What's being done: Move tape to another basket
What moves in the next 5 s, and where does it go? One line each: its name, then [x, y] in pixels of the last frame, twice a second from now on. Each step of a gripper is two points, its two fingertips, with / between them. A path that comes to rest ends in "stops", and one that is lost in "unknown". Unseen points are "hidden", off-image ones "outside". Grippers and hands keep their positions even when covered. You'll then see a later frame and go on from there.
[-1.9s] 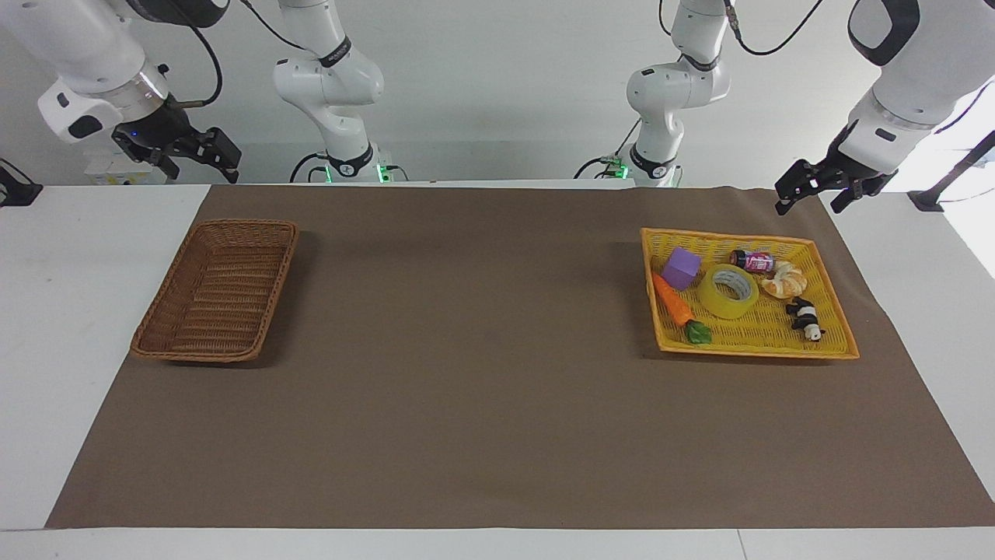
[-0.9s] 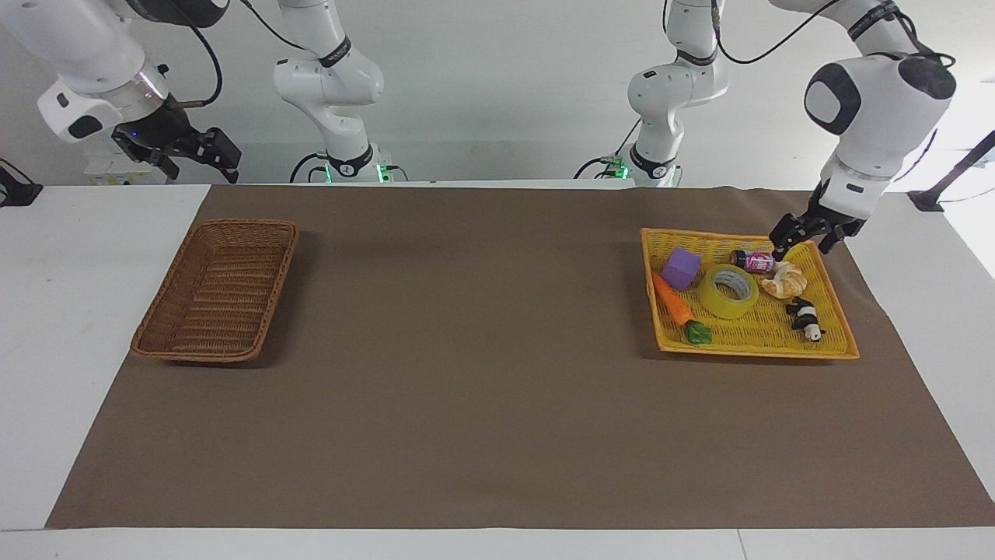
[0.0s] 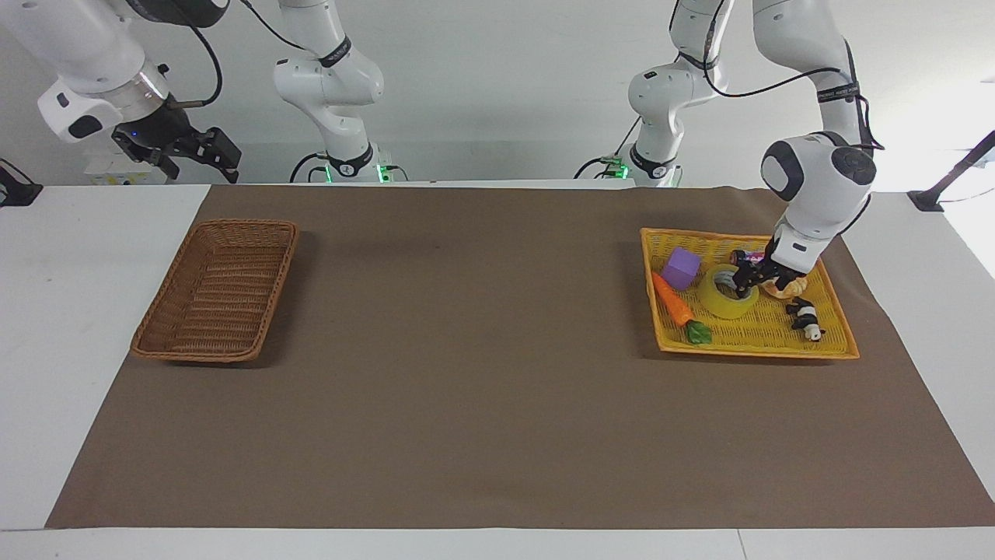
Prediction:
yellow tape roll: [728, 291] [728, 291] [728, 291] [728, 291] [728, 291] [728, 291] [725, 287] [743, 275] [663, 246] [572, 230] [561, 230]
robot's left gripper: [742, 296]/[779, 288] [728, 291]/[767, 288] [725, 288]/[762, 288] [733, 290]/[750, 290] [735, 291]/[750, 291] [733, 290]/[751, 290] [731, 290]/[746, 290] [752, 289]/[761, 289] [698, 255]/[709, 257] [570, 244]/[581, 246] [576, 246]/[587, 248]

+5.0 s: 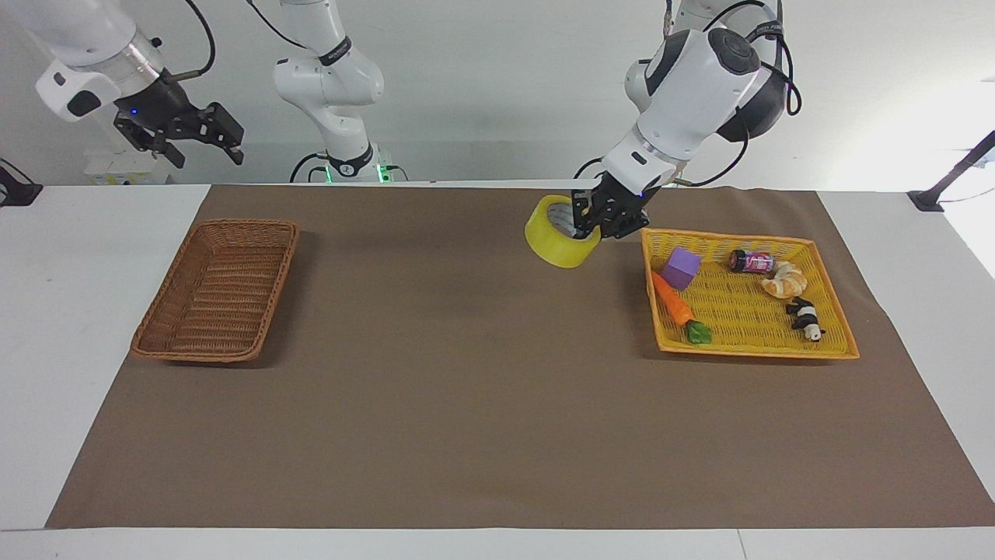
yellow tape roll: [561, 230] [577, 235] [577, 235] [582, 237] stops
robot's left gripper: [577, 246]/[588, 248] [592, 249]/[602, 251] [592, 248]/[602, 250] [596, 250]/[607, 252] [598, 250]/[608, 252] [598, 251]/[609, 252] [598, 250]/[609, 252] [598, 250]/[608, 251] [599, 249]/[609, 251] [599, 249]/[609, 250] [612, 233]/[649, 239]
robot's right gripper: [185, 163]/[239, 160] [320, 202]/[355, 173] [475, 234]/[505, 202] [519, 244]/[551, 218] [537, 237]/[570, 211] [538, 245]/[571, 221] [544, 244]/[576, 220] [551, 241]/[582, 216] [560, 240]/[579, 225] stops

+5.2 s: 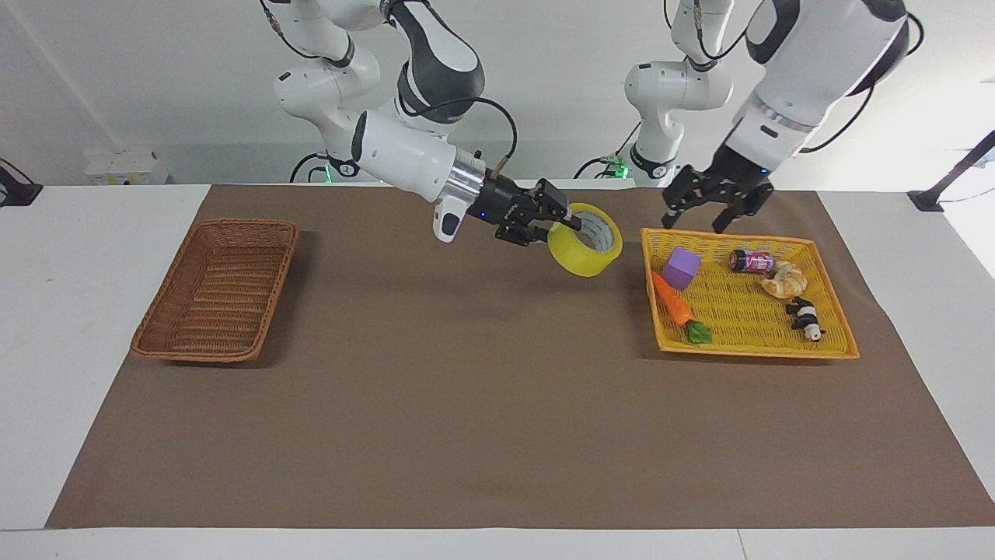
yellow tape roll: [585, 240] [571, 245] [370, 274] [228, 282] stops
robot's left gripper: [667, 227]/[713, 231] [811, 233]/[859, 227] [837, 230]/[882, 222] [831, 230]/[876, 223] [806, 223]/[856, 217] [788, 224]/[840, 218] stops
robot's right gripper: [560, 241]/[578, 226] [547, 245]/[565, 230] [337, 274]/[347, 259] [209, 284]/[214, 272] [210, 280]/[217, 268] [223, 275]/[229, 265] [216, 275]/[227, 262] [179, 274]/[208, 253] [164, 239]/[215, 222] [152, 199]/[211, 195] [185, 196]/[243, 196]

